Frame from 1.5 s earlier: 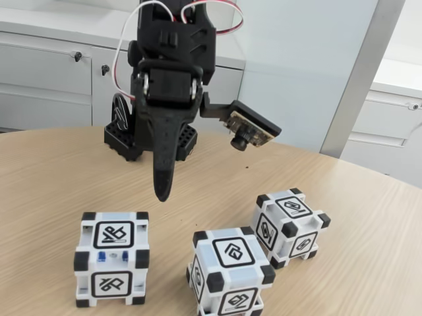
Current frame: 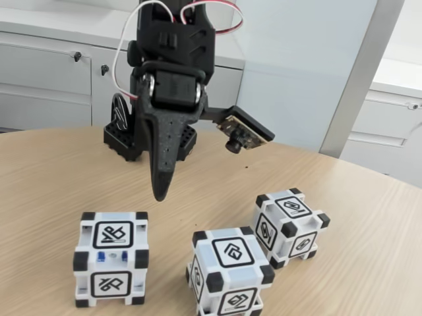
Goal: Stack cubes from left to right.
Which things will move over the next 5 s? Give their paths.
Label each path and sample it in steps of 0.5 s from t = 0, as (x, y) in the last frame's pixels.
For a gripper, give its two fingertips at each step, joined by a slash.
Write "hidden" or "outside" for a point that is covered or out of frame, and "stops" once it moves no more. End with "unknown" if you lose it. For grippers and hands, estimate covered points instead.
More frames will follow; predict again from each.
white cube with paperclip symbol: (290, 228) (290, 228) (290, 228) (290, 228) (290, 228) (290, 228) (290, 228) (290, 229) (292, 231) (293, 226) (299, 219)
black robot gripper: (160, 196)/(160, 199) (204, 165)/(215, 167) (248, 133)/(271, 136) (281, 114)/(314, 119) (269, 141)/(309, 164) (257, 169)/(303, 209) (250, 185)/(305, 236) (254, 192)/(313, 243) (265, 214)/(325, 268) (266, 215)/(316, 264) (271, 211)/(315, 257)

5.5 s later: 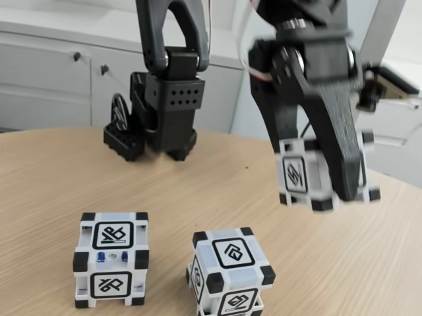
white cube with paperclip symbol: (326, 171) (216, 132) (143, 138) (117, 146) (111, 163) (109, 189) (98, 214) (96, 220) (95, 222) stops
black robot gripper: (289, 168)/(347, 199) (204, 136)/(204, 157) (141, 141)/(118, 164) (119, 148)/(86, 172) (115, 163)/(78, 192) (111, 183)/(73, 223) (108, 194)/(64, 245) (105, 190)/(58, 241) (125, 164)/(98, 170) (189, 154)/(208, 139) (230, 170)/(276, 164)

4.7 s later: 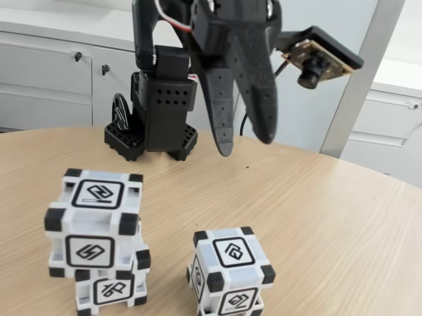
white cube with angular heart symbol: (230, 275) (230, 275) (230, 275) (230, 275) (230, 275) (230, 275) (229, 274) (234, 271) (202, 188) (107, 120) (67, 113)
black robot gripper: (226, 155)/(267, 142) (233, 180)/(282, 179) (240, 204)/(298, 216) (236, 211)/(293, 233) (222, 216)/(269, 257) (212, 237)/(251, 298) (216, 249)/(247, 306) (223, 246)/(245, 284) (202, 153)/(207, 161) (134, 90)/(89, 68) (103, 93)/(41, 66)

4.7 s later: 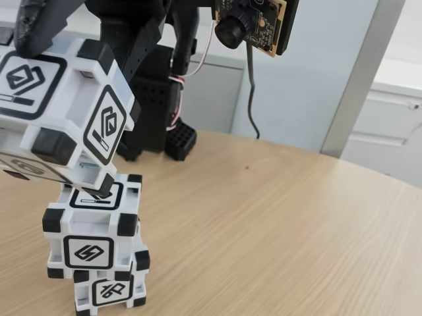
white cube with angular heart symbol: (59, 112) (72, 114) (85, 117) (95, 120) (94, 128) (93, 136) (91, 144) (89, 149) (86, 153) stops
black robot gripper: (101, 89)/(28, 56) (105, 95)/(50, 73) (109, 102)/(71, 89) (112, 109)/(87, 105) (111, 115)/(86, 115) (110, 121)/(85, 125) (110, 119)/(86, 123) (112, 83)/(91, 71) (114, 48)/(97, 19) outside outside

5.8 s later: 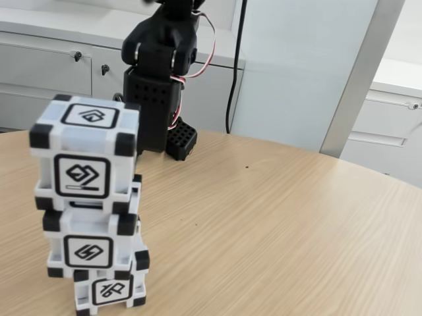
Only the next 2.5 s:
black robot gripper: outside (147, 105)/(145, 104) (171, 171)/(171, 175) (170, 182)/(170, 186) (168, 192)/(168, 196) (167, 200)/(167, 205)

